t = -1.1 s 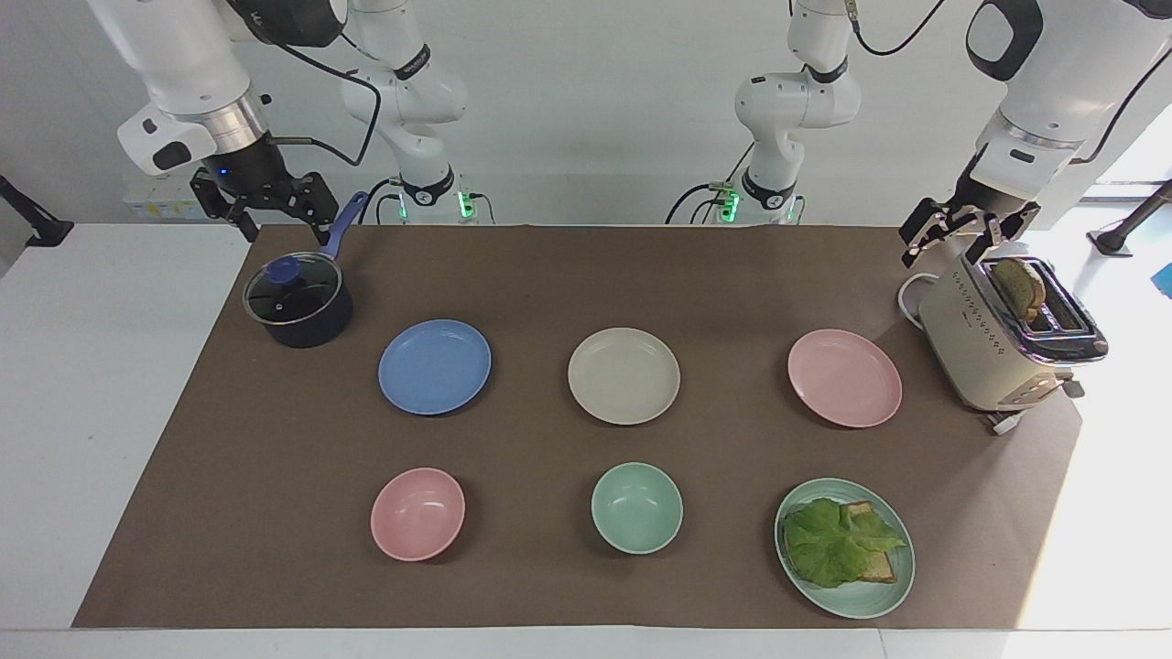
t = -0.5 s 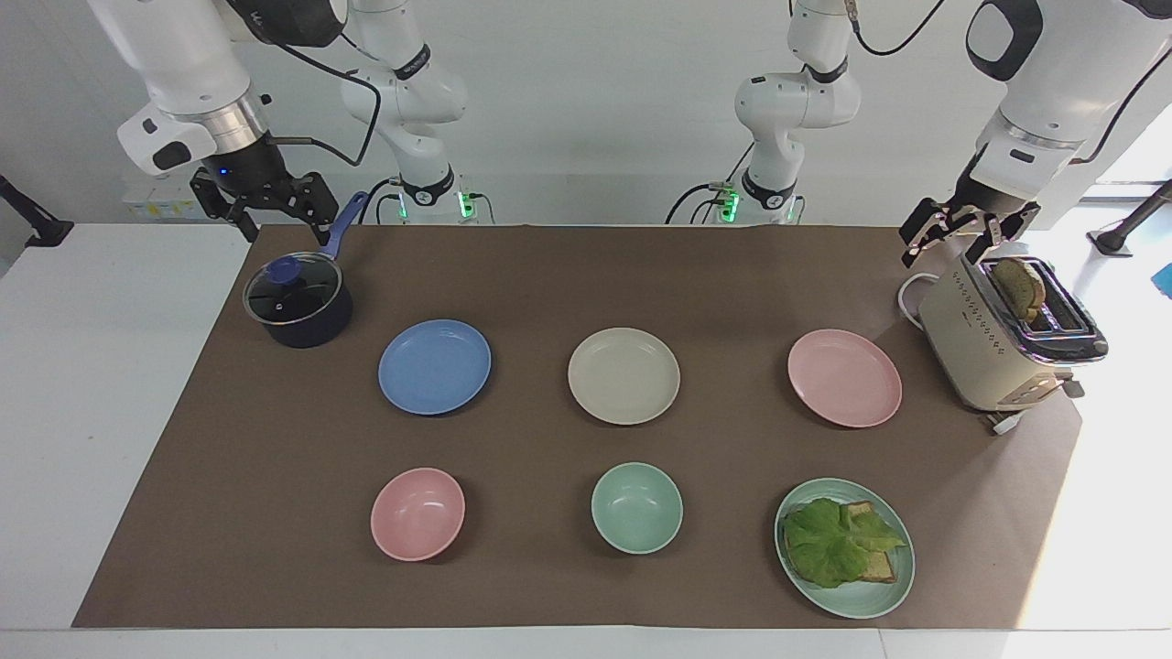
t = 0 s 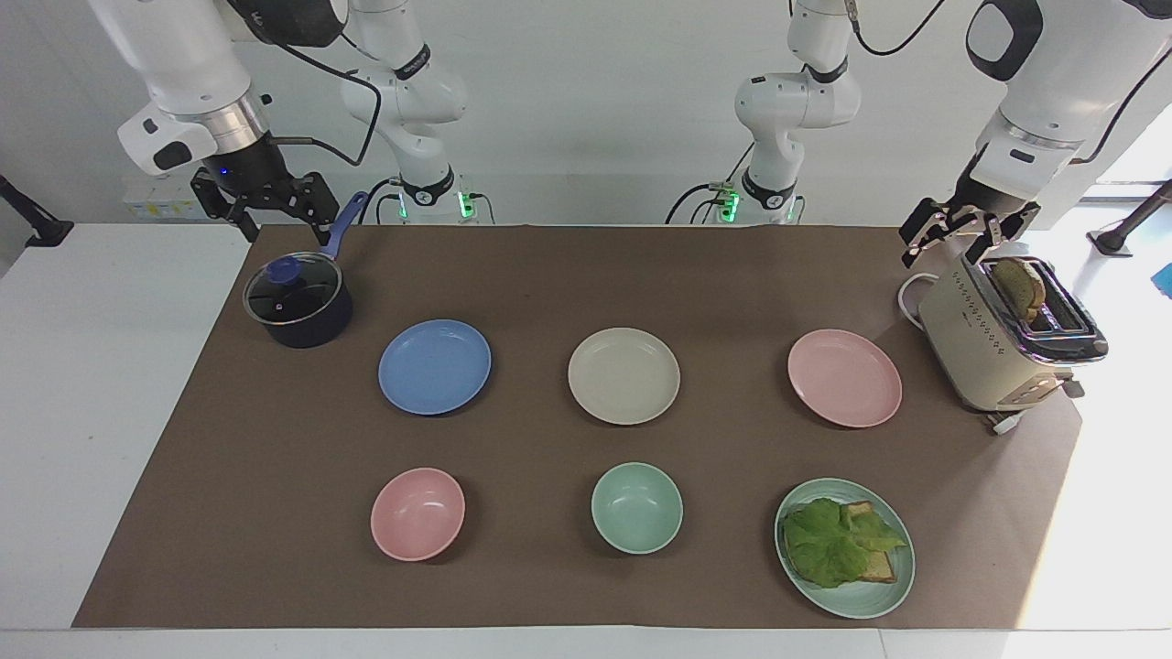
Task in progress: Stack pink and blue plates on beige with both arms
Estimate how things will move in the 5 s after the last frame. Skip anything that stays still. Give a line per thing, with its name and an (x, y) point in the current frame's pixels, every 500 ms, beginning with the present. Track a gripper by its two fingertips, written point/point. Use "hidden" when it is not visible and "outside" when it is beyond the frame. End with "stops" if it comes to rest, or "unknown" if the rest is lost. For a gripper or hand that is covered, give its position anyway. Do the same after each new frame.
pink plate: (844, 377) (844, 377) (844, 377) (844, 377) (844, 377) (844, 377) (846, 377) (816, 364) (751, 342) (632, 372) (630, 375)
robot's left gripper: (911, 263)/(970, 259) (911, 263)/(971, 259) (915, 266)/(971, 259) (887, 320)/(933, 310) (873, 363)/(914, 352) (870, 372)/(905, 362) (887, 369)/(890, 368) (913, 336)/(914, 336) (800, 323)/(803, 323) (686, 358)/(688, 358) (681, 364)/(696, 362)
robot's right gripper: (256, 237)/(323, 240) (256, 237)/(323, 240) (256, 237)/(323, 240) (256, 237)/(323, 240) (257, 237)/(324, 241) (268, 252)/(334, 255) (329, 312)/(387, 313) (347, 342)/(399, 344) (354, 360)/(393, 362) (376, 367)/(393, 368) (382, 364)/(385, 364)

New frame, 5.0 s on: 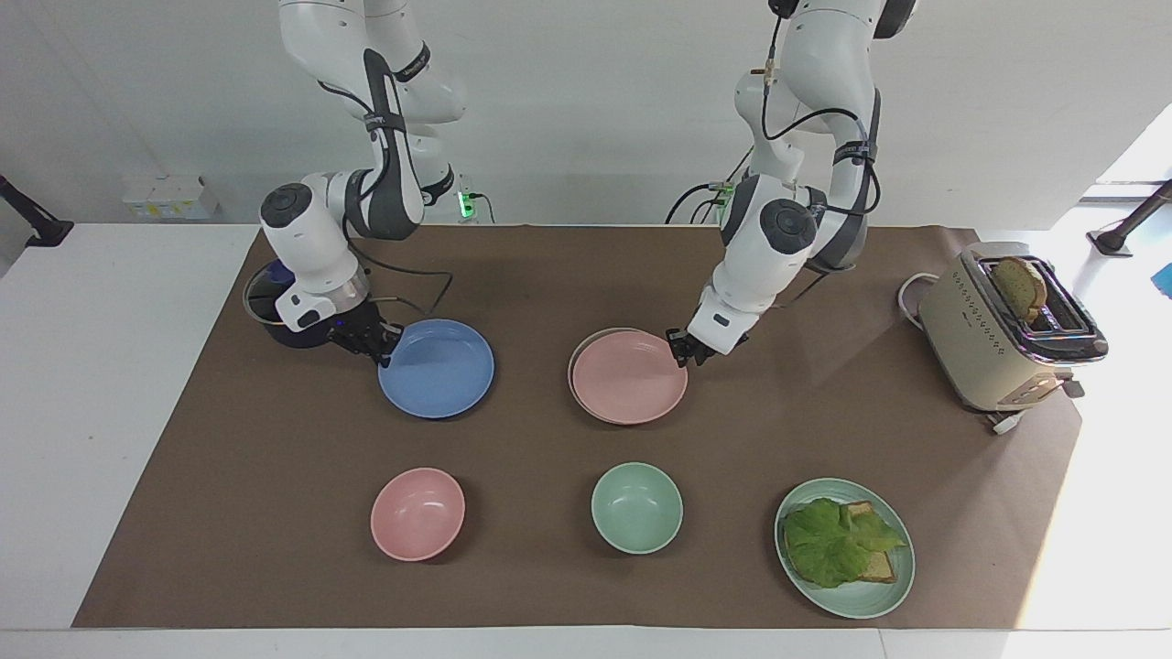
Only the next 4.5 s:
blue plate: (436, 368) (432, 336) (560, 340) (604, 352) (621, 366) stops
robot's left gripper: (681, 364)/(696, 362) (712, 374)/(758, 368) (897, 316)/(950, 316) (915, 274)/(974, 272) (913, 272)/(973, 269) (918, 266)/(978, 263) (918, 250)/(980, 247) stops
robot's right gripper: (382, 364)/(385, 364) (374, 330)/(377, 330) (503, 335)/(506, 335) (553, 355)/(556, 355) (562, 359)/(571, 358) (521, 356)/(569, 351) (364, 296)/(421, 302) (275, 239)/(339, 249) stops

